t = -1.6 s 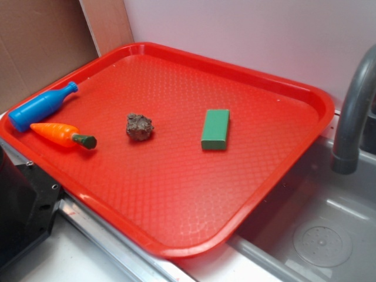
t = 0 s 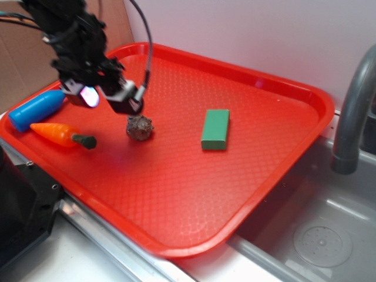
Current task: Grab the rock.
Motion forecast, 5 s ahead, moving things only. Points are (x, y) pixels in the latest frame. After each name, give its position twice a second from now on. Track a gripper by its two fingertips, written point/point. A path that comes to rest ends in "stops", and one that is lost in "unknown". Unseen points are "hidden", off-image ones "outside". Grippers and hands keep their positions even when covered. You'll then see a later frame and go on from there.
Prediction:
brown rock: (139, 127) (152, 123) (164, 119) (165, 118) (165, 118) (159, 116) (161, 117) (162, 118) (161, 118) (159, 119) (141, 109)
robot's right gripper: (99, 108)/(134, 113) (135, 117)/(168, 122) (128, 109)/(159, 116) (88, 83)/(111, 92) (149, 106)/(172, 123) (173, 115)/(194, 134) (165, 121)/(185, 139) (152, 122)/(172, 141) (159, 125)/(180, 144) (163, 126)/(179, 140) (153, 124)/(168, 137)

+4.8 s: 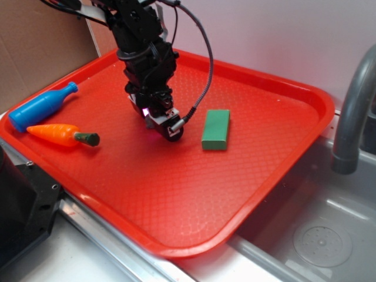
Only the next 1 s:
brown rock: (157, 119) (115, 94) (67, 70)
robot's right gripper: (160, 127)/(175, 141) (131, 105)/(146, 117) (73, 75)/(87, 85)

